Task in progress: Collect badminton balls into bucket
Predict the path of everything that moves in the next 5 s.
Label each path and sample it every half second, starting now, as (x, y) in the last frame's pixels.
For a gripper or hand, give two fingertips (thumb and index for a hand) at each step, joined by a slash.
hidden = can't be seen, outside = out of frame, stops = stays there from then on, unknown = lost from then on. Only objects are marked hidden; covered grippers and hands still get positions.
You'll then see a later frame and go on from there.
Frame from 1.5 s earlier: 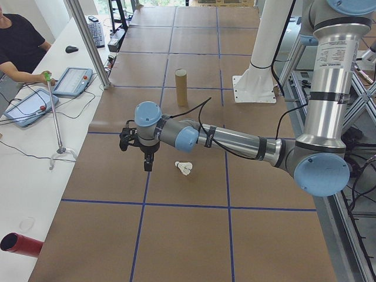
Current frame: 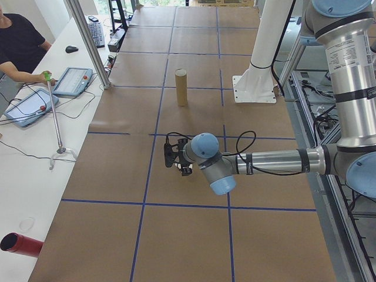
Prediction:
white shuttlecock: (184, 167) (184, 167) (184, 167) (184, 167) (184, 167) (183, 167) (183, 167) hidden hidden (187, 97) (186, 80)
black robot gripper: (185, 175)/(188, 168) (186, 175)/(188, 167) (188, 175)/(188, 167) (188, 175)/(187, 166) (184, 173)/(184, 165) (182, 171)/(182, 165) (183, 165)/(183, 161) (188, 154)/(188, 151) (189, 129)/(189, 126) (188, 97)/(189, 95) (186, 80)/(187, 78)

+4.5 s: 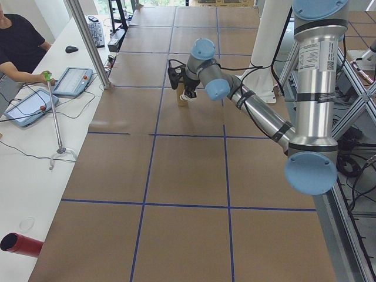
white shuttlecock: (187, 97) (186, 80) (185, 63) (183, 50) (176, 57) (178, 62) (180, 66) (180, 69) (181, 72) hidden hidden
black robot gripper: (188, 98)/(189, 95) (186, 80)/(187, 78) (184, 62)/(186, 60) (181, 49)/(183, 48) (175, 55)/(178, 54) (178, 60)/(181, 59) (177, 63)/(181, 61) (173, 65)/(180, 62) (169, 67)/(178, 62) (154, 86)/(166, 79) (143, 121)/(155, 111)

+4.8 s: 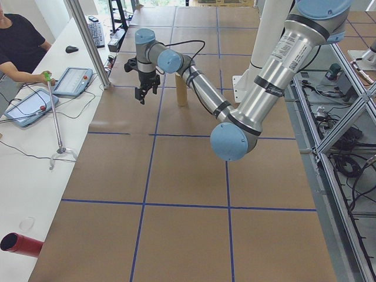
black robot gripper: (142, 104)/(155, 94) (145, 142)/(155, 132) (147, 179)/(155, 169) (156, 202)/(162, 192) (159, 212)/(164, 203) (159, 213)/(163, 204) (159, 213)/(163, 203) (157, 211)/(161, 202) stops
person's hand: (51, 74)/(55, 82) (47, 73)/(55, 82) stops

